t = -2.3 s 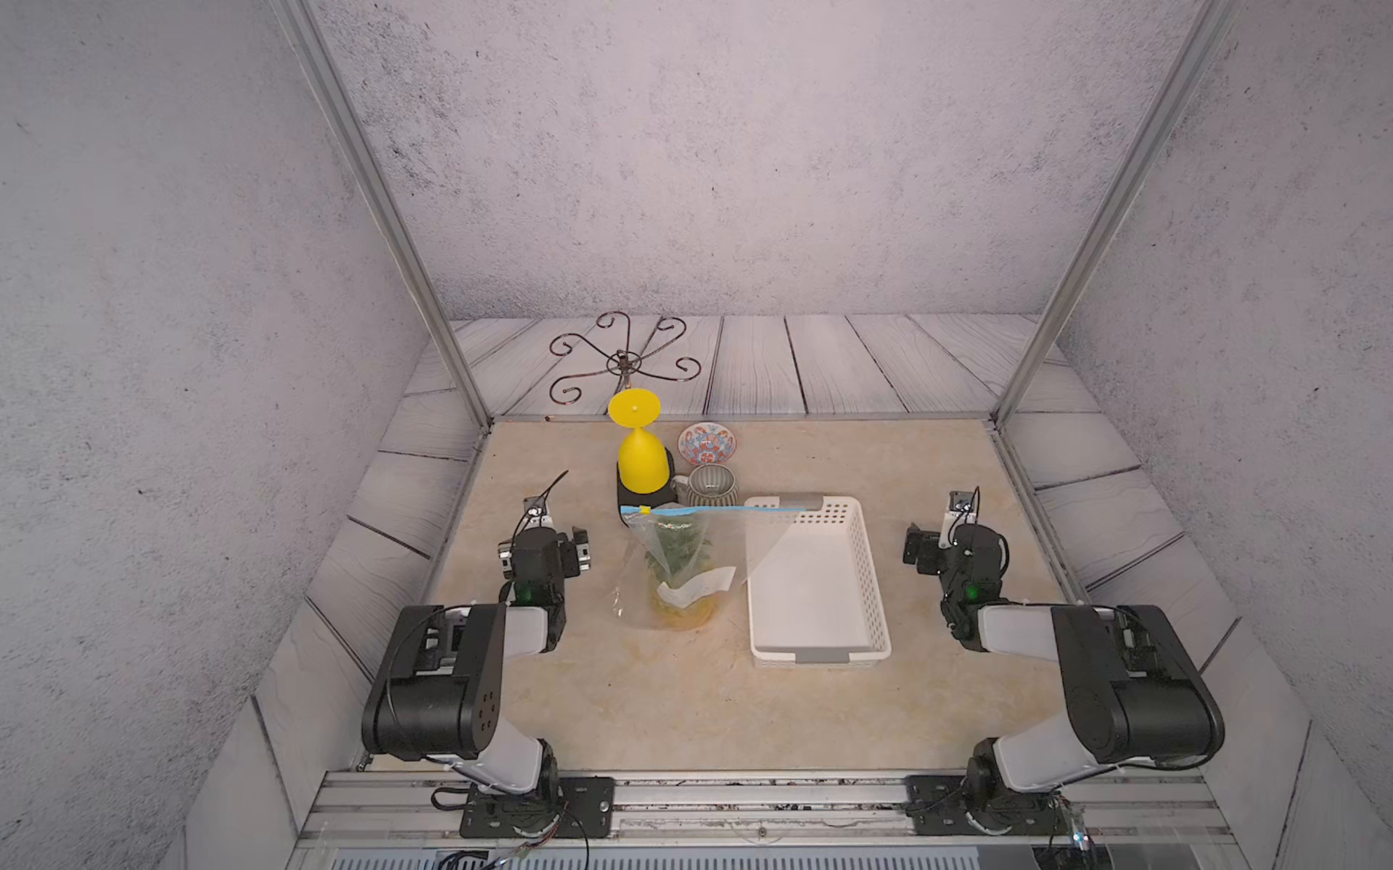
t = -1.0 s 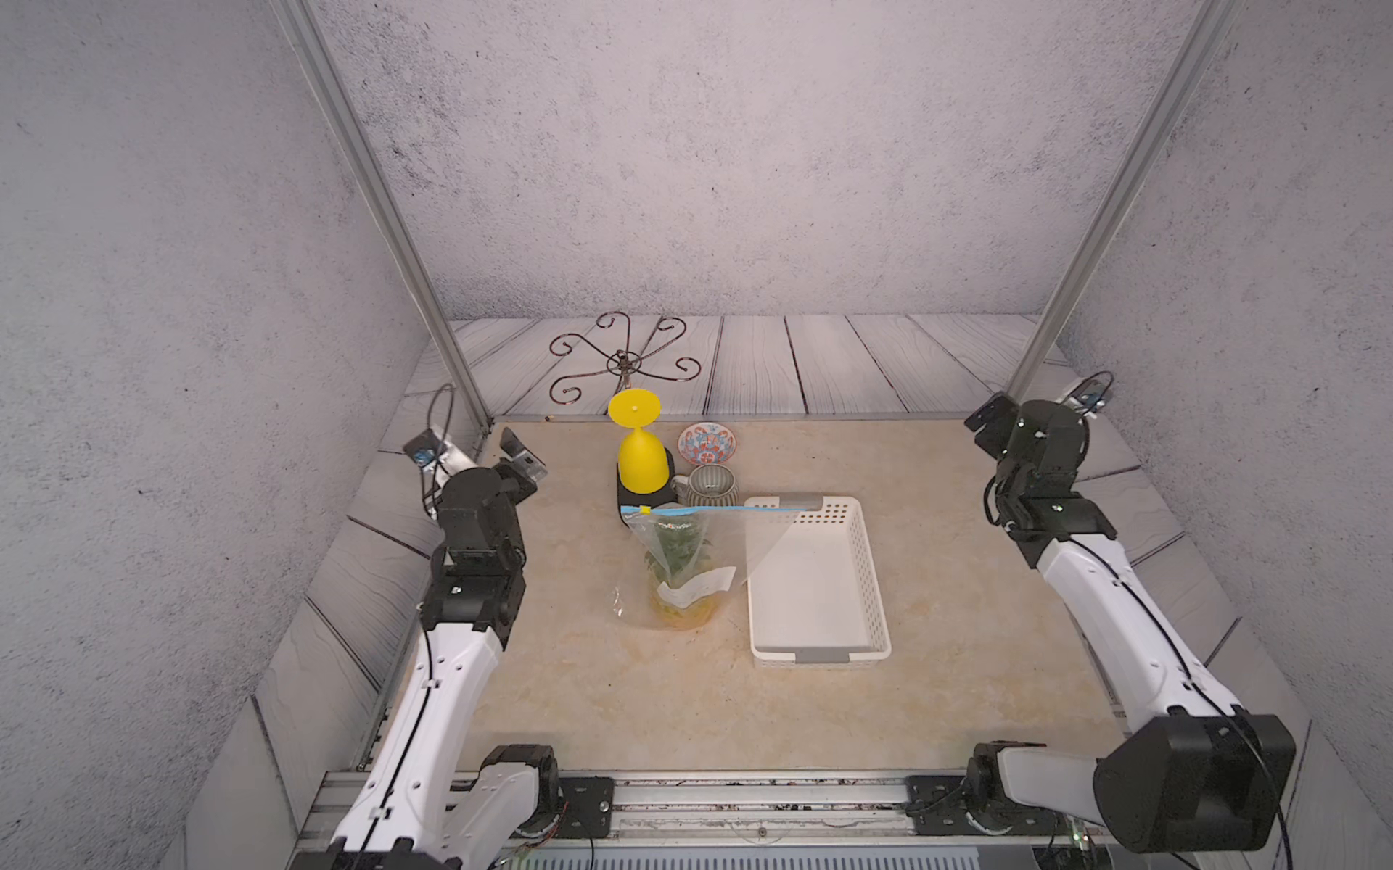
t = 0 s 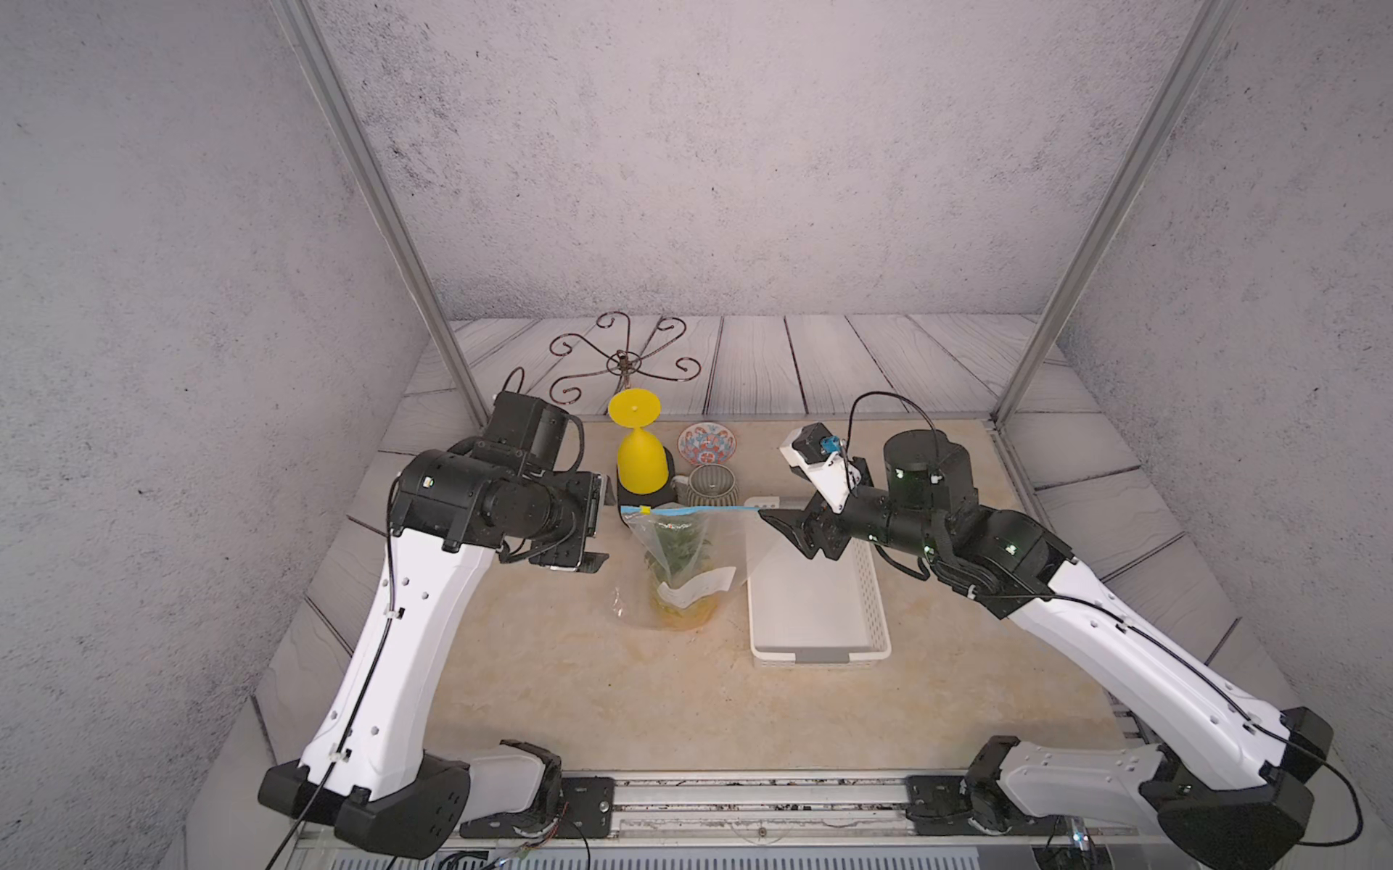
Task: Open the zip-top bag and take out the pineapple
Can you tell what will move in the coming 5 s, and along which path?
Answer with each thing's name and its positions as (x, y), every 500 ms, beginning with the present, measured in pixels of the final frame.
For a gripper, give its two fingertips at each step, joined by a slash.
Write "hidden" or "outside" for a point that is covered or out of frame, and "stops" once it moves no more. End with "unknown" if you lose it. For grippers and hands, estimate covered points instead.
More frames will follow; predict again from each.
pineapple: (683, 574) (683, 574) (683, 574) (683, 574) (683, 574) (681, 574) (673, 579) (668, 579) (665, 582) stops
robot's left gripper: (606, 554)/(612, 505) (633, 524)/(637, 486) (634, 528)/(635, 518) (623, 531)/(623, 522) (629, 518)/(629, 517) (629, 515)/(629, 515) (608, 506)/(608, 505) (598, 509)/(598, 508) (594, 513)/(594, 512) (593, 504)/(593, 504) (607, 508)/(607, 507)
robot's right gripper: (761, 512)/(789, 471) (750, 522)/(775, 478) (707, 519)/(722, 480) (668, 536)/(677, 499) (644, 532)/(649, 506) (640, 519)/(643, 507) (640, 515)/(641, 510) (717, 528)/(718, 523) (775, 541)/(777, 537) (784, 560)/(794, 532) (693, 545)/(702, 516)

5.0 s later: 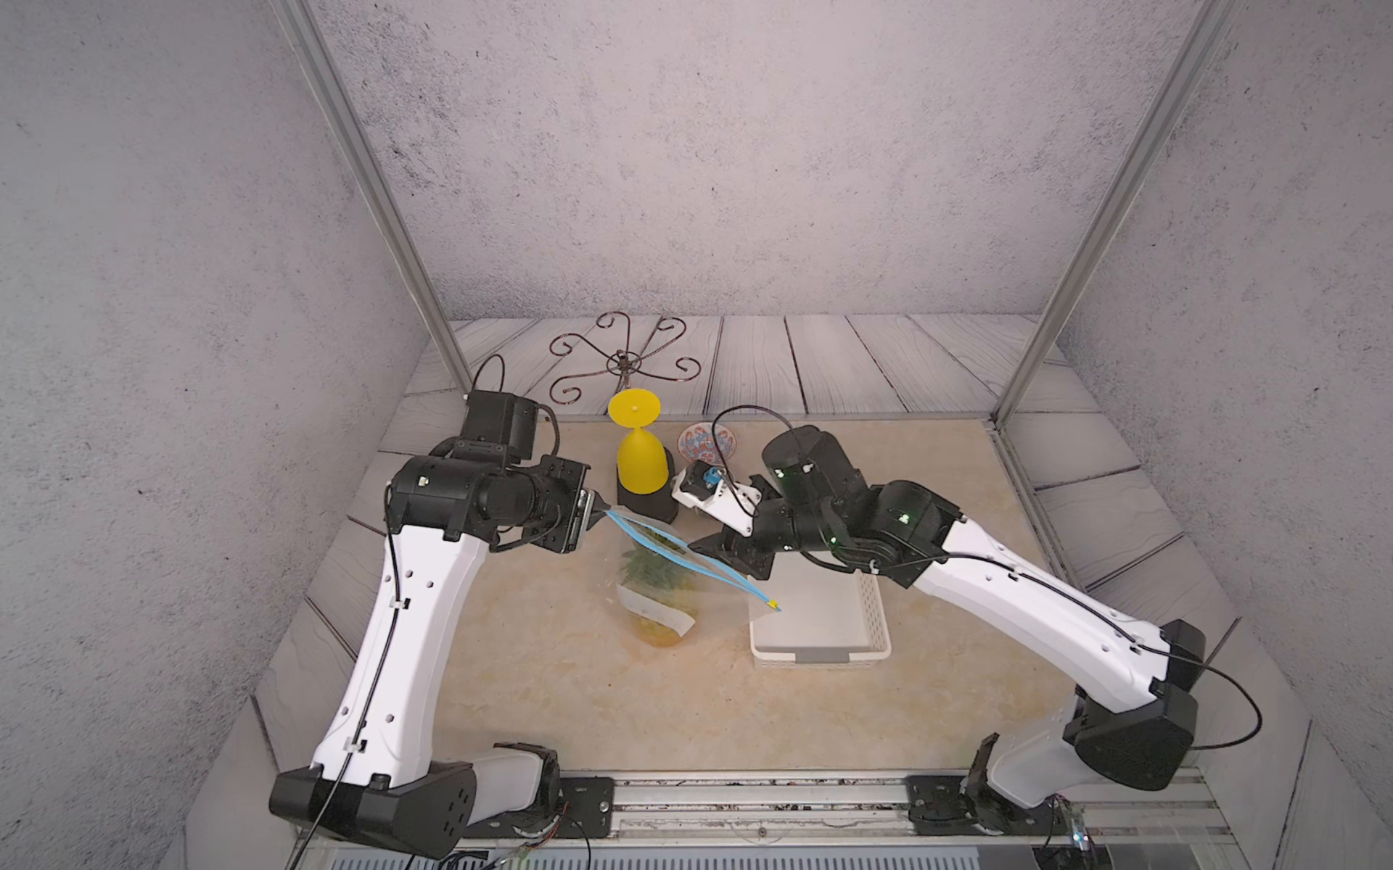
robot's left gripper: (607, 508)/(607, 507) (607, 509)/(608, 508) (609, 509)/(609, 508) (602, 527)/(610, 502) (550, 548)/(563, 518) (559, 597)/(575, 568) (570, 620)/(588, 592) (591, 617)/(605, 587) stops
robot's right gripper: (693, 545)/(702, 516) (676, 550)/(676, 549) (674, 537)/(675, 537) (672, 547)/(677, 538) (671, 540)/(673, 537) (667, 562)/(678, 535) (660, 552)/(671, 535) (655, 578)/(663, 565) (639, 610)/(649, 592) (654, 563)/(667, 546) (678, 530)/(679, 530)

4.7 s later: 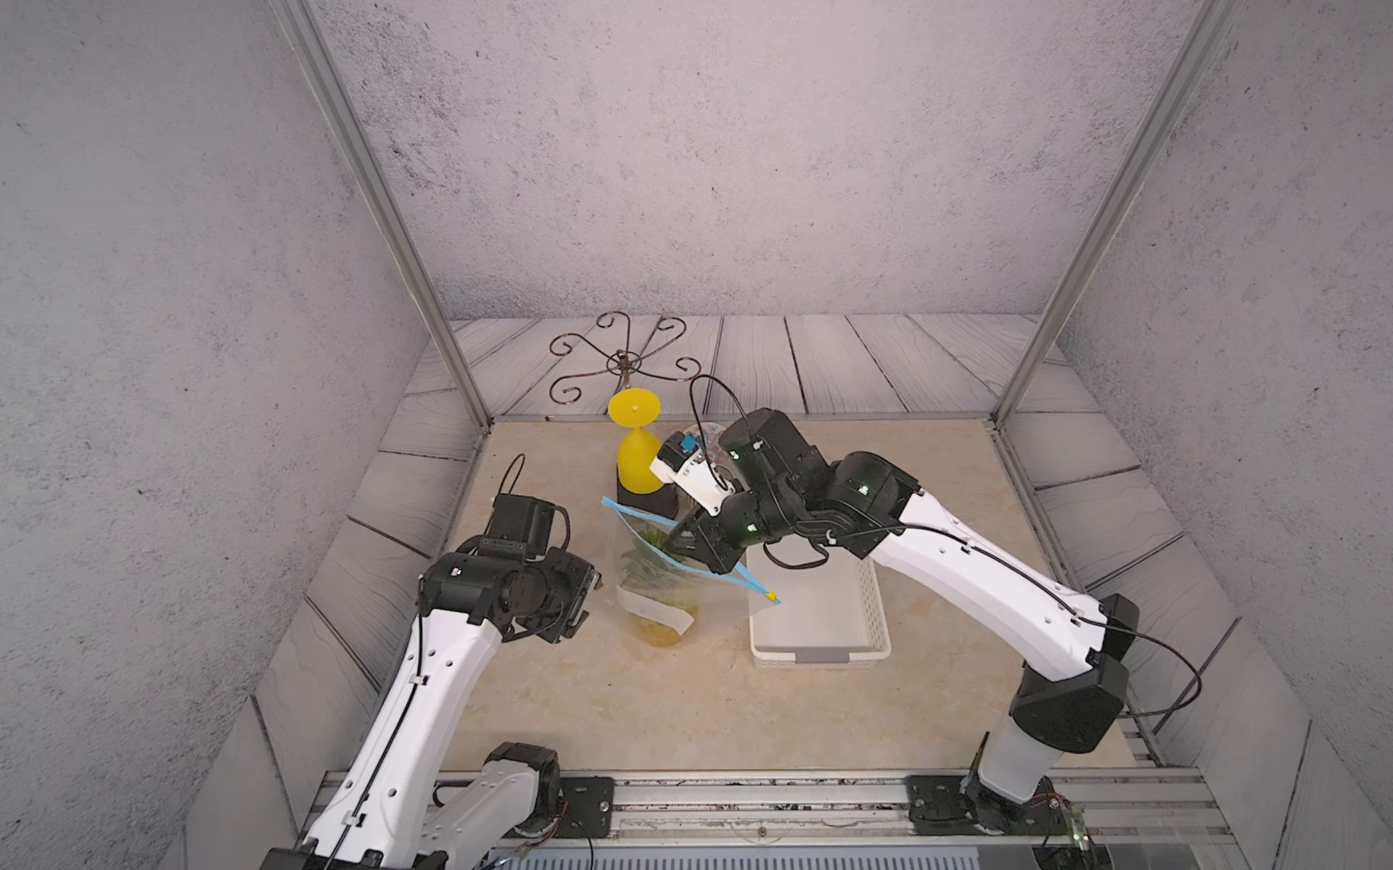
pineapple: (657, 589) (657, 589) (657, 589) (660, 589) (662, 589) (674, 581) (687, 581) (681, 587) (679, 579) (673, 533) (685, 514)
robot's left gripper: (587, 611)/(600, 584) (586, 608)/(598, 582) (587, 610)/(599, 584) (587, 616)/(599, 591) (584, 621)/(600, 588) (568, 642)/(586, 588) (592, 616)/(595, 557) (627, 622)/(631, 566) (636, 624)/(639, 608) (621, 617)/(621, 616) (611, 611)/(611, 610)
robot's right gripper: (666, 546)/(672, 540) (678, 539)/(679, 539) (656, 552)/(682, 531) (635, 555)/(671, 530) (652, 549)/(657, 545) (668, 541)/(674, 536) (681, 542)/(686, 536) (672, 554)/(677, 548) (672, 542)/(678, 536) (677, 498)/(682, 492) (696, 463)/(702, 457)

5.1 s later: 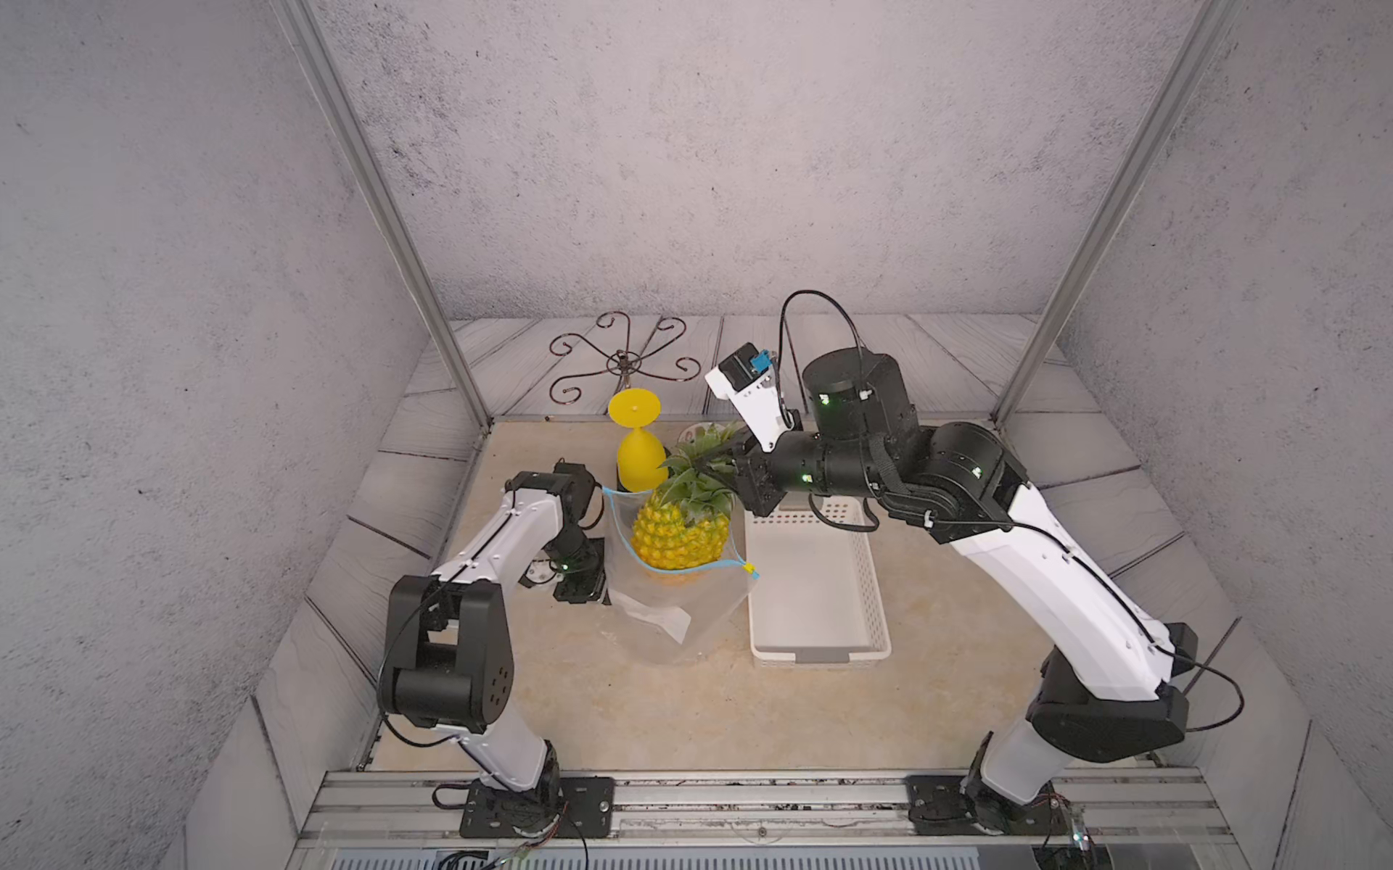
clear zip-top bag: (677, 579) (668, 592) (663, 577) (660, 578) (639, 596) (622, 613) (629, 600) (632, 594) stops
pineapple: (688, 509) (670, 483) (763, 456) (804, 502) (818, 550) stops
robot's left gripper: (611, 602)/(611, 602) (616, 597)/(617, 596) (580, 597)/(580, 597) (570, 604)/(570, 603) (543, 588)/(546, 582) (557, 566)/(569, 538) (535, 531)/(573, 480) (492, 621)/(546, 577) (510, 565)/(567, 551) (535, 542)/(587, 538) (528, 529)/(580, 524)
robot's right gripper: (697, 461)/(703, 455) (684, 428)/(691, 423) (754, 409)/(762, 405) (812, 438)/(820, 436) (813, 499)/(820, 497) (799, 492)/(839, 482) (928, 460)/(993, 475) (940, 550)/(1005, 568) (921, 551)/(979, 555) (918, 522)/(973, 528) (918, 526)/(973, 533)

